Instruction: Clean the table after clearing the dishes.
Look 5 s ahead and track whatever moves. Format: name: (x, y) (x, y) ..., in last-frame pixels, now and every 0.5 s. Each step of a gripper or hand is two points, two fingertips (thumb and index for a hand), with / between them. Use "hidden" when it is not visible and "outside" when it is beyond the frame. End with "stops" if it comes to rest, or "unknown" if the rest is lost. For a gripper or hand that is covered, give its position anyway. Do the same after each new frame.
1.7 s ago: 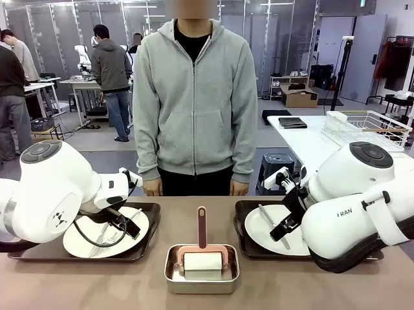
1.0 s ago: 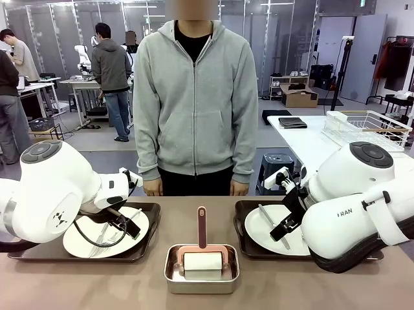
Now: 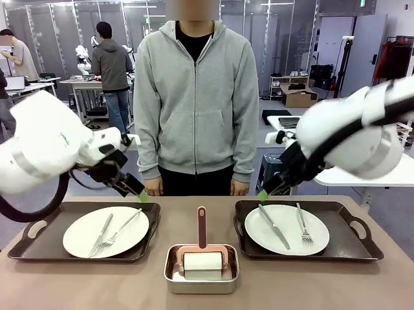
dark brown tray: (86, 232) (86, 232) (86, 232) (86, 232) (86, 232) (86, 232) (128, 214) (198, 185) (268, 156) (300, 145) (307, 143)
white plate: (106, 232) (106, 232) (106, 232) (106, 232) (106, 232) (106, 232) (143, 214) (206, 183) (268, 152) (294, 140) (300, 139)
silver knife: (101, 235) (101, 235) (101, 235) (101, 235) (101, 235) (101, 235) (140, 216) (205, 185) (270, 153) (297, 140) (302, 139)
silver fork: (120, 229) (120, 229) (120, 229) (120, 229) (120, 229) (120, 229) (154, 210) (209, 180) (265, 150) (289, 138) (295, 137)
hand on the left: (162, 194)/(157, 198) (162, 194)/(158, 198) (161, 194)/(157, 198) (158, 194)/(153, 198) (114, 191)/(110, 194) (72, 199)/(62, 202) (105, 195)/(94, 199) (176, 179)/(167, 183) (247, 162)/(240, 166) (290, 155)/(285, 159) (306, 153)/(301, 157)
hand on the right: (232, 194)/(236, 198) (232, 194)/(236, 198) (231, 194)/(235, 198) (229, 194)/(233, 198) (204, 189)/(207, 194) (167, 199)/(172, 206) (177, 192)/(182, 200) (217, 166)/(218, 173) (256, 141)/(253, 147) outside outside
robot's left gripper: (145, 201)/(127, 195) (119, 171)/(117, 179) (49, 169)/(53, 187) outside outside stops
robot's right gripper: (281, 193)/(262, 200) (285, 175)/(276, 163) (348, 179)/(347, 156) outside outside stops

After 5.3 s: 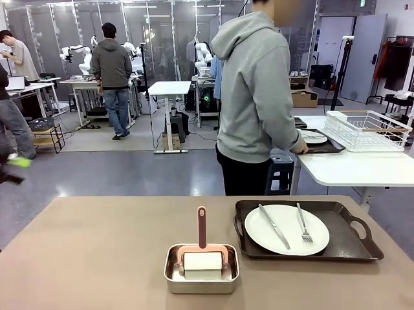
silver knife: (307, 138) (310, 137) (310, 137) (310, 137) (310, 131) (303, 103) (306, 107) hidden (337, 107) (337, 116) (337, 119)
dark gray cloth: (292, 123) (292, 123) hidden hidden (295, 108) (310, 103) (308, 108) (292, 107) (285, 114) stops
hand on the left: (307, 149)/(303, 154) (306, 148)/(301, 152) (312, 136)/(308, 141) (312, 135)/(307, 139) (311, 130)/(307, 134) (303, 104)/(300, 110) (298, 105)/(296, 110) (301, 103)/(299, 108) (340, 100)/(338, 105) (338, 111)/(335, 117) (329, 117)/(325, 123)
robot's left gripper: (18, 168)/(14, 185) (110, 178)/(106, 174) (147, 212)/(151, 195) (147, 212)/(152, 196) (156, 217)/(160, 200) (187, 229)/(187, 214) (194, 228)/(194, 216) (202, 229)/(202, 217) (205, 232)/(206, 221) (204, 236)/(205, 228) (205, 233)/(205, 231)

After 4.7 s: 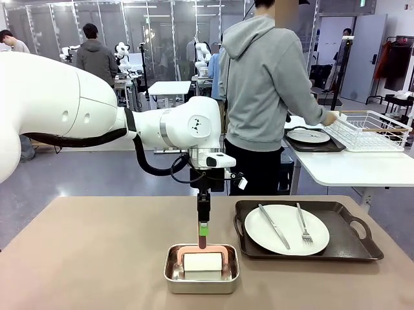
white plate: (308, 136) (308, 136) (308, 136) (308, 136) (308, 136) (308, 136) (308, 136) (308, 136) (308, 136) (304, 131) (302, 124)
silver fork: (305, 134) (305, 128) (305, 121) (306, 113) (305, 110) hidden (323, 102) (336, 113) (338, 117) stops
pink lint roller: (202, 246) (202, 244) (201, 234) (182, 202) (158, 192) (157, 195) (154, 195) (148, 204) (148, 218) (144, 226) (134, 227)
dark gray cloth: (285, 116) (288, 116) (295, 116) (308, 115) (301, 111) (290, 107) hidden hidden hidden (316, 130) (315, 121)
hand on the left: (338, 116)/(334, 121) (323, 117)/(319, 123) (309, 117)/(305, 123) (304, 108)/(301, 114) (304, 102)/(302, 108) (310, 98)/(308, 104) (323, 98)/(322, 105) (330, 105)/(329, 112) (318, 126)/(317, 133) (314, 129)/(312, 136) (313, 120)/(314, 125)
robot's left gripper: (204, 235)/(205, 230) (205, 232)/(205, 232) (204, 226)/(204, 223) (183, 177)/(181, 177) (150, 179)/(145, 181) (152, 180)/(146, 182) (145, 175)/(140, 178) (141, 192)/(137, 196) (140, 207)/(137, 211) (135, 216)/(132, 220) (126, 217)/(123, 221)

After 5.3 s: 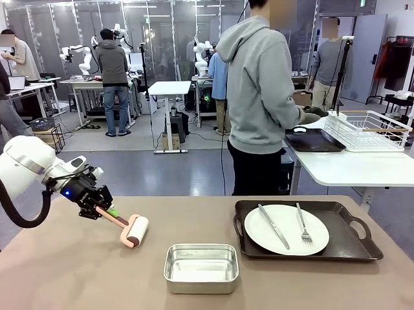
white plate: (303, 121) (305, 121) (307, 121) (316, 121) (337, 120) (359, 119) (377, 118) (381, 119) stops
pink lint roller: (126, 227) (103, 226) (80, 224) (63, 223) (61, 223) (58, 223) (56, 223) (50, 218) (24, 197) (21, 197) (31, 196)
dark gray cloth: (314, 113) (317, 114) (318, 114) (312, 110) (307, 116) (302, 122) (298, 127) (297, 127) (297, 122) (299, 119) (296, 124)
hand on the left: (310, 115)/(317, 119) (311, 114)/(317, 120) (312, 113)/(319, 121) (321, 117)/(329, 122) (343, 112)/(347, 119) (366, 107)/(366, 115) (386, 103)/(382, 113) (387, 111)/(383, 121) (351, 133)/(344, 142) (290, 160)/(284, 165) (277, 164)/(270, 169)
hand on the right: (304, 108)/(310, 108) (305, 107)/(313, 110) (305, 106)/(313, 110) (299, 103)/(307, 105) outside outside outside outside outside (288, 115)/(292, 117) (283, 119)/(287, 121)
robot's left gripper: (118, 217)/(115, 221) (94, 215)/(90, 218) (73, 213)/(68, 215) (58, 211)/(51, 211) (56, 211)/(49, 211) (56, 211)/(49, 211) (55, 210)/(49, 210) (50, 205)/(44, 206) (21, 182)/(14, 182) stops

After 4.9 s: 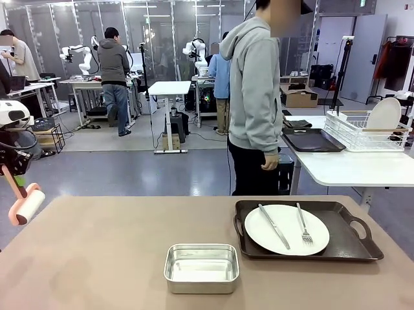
pink lint roller: (22, 198) (65, 190) (118, 192) (185, 225) (196, 223) (200, 234) (204, 242) (205, 245) stops
hand on the left: (276, 165)/(269, 170) (279, 162)/(271, 167) (272, 160)/(264, 164) (235, 161)/(230, 166) (168, 169)/(164, 172) (160, 169)/(156, 173) (163, 178)/(158, 182) (171, 192)/(167, 195) (167, 193)/(162, 197) (162, 194)/(157, 198) (160, 194)/(156, 198)
hand on the right: (283, 119)/(287, 121) outside outside (267, 157)/(267, 161) (229, 169)/(232, 173) (226, 170)/(228, 175) (234, 179)/(235, 184) (244, 191)/(246, 195) (236, 192)/(239, 196) (228, 194)/(232, 198) (228, 194)/(232, 198)
robot's left gripper: (20, 184)/(13, 183) (39, 178)/(33, 177) (111, 176)/(108, 172) (182, 212)/(181, 206) (197, 210)/(197, 204) (203, 222)/(203, 216) (205, 230)/(206, 225) (208, 236)/(209, 231) (209, 236)/(209, 232) (207, 238)/(208, 220) (207, 230)/(207, 213)

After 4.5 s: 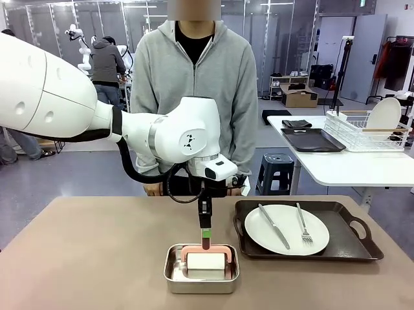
hand on the left: (162, 194)/(157, 198) (160, 194)/(156, 198) (158, 194)/(155, 198) (158, 194)/(154, 198) (158, 194)/(154, 198) (157, 194)/(153, 198) (157, 194)/(153, 198) (157, 194)/(153, 198) (157, 194)/(153, 198) (184, 187)/(181, 192) (220, 181)/(217, 187)
hand on the right: (228, 194)/(232, 198) (228, 194)/(232, 198) (227, 194)/(231, 198) (227, 194)/(231, 198) (228, 194)/(232, 198) (227, 194)/(231, 198) (226, 194)/(231, 198) (226, 194)/(230, 198) (224, 194)/(228, 198) (240, 189)/(241, 195) (301, 179)/(306, 183)
robot's left gripper: (207, 238)/(208, 220) (207, 230)/(207, 213) (206, 220)/(205, 201) (206, 220)/(205, 201) (206, 220)/(205, 201) (186, 181)/(178, 168) (115, 170)/(104, 172) (47, 194)/(40, 205) (36, 186)/(30, 200) (41, 185)/(33, 200) (26, 185)/(21, 201)

